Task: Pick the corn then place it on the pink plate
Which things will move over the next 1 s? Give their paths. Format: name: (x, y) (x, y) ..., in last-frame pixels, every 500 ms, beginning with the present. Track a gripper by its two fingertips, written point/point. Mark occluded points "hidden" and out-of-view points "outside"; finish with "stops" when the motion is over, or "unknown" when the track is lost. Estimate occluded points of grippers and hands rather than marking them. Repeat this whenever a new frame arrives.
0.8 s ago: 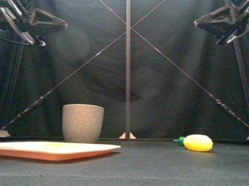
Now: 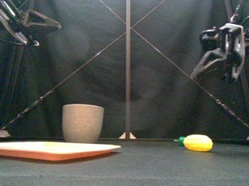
right gripper: (191, 77)/(193, 78) (190, 91)/(196, 107) (197, 117)/(208, 134)

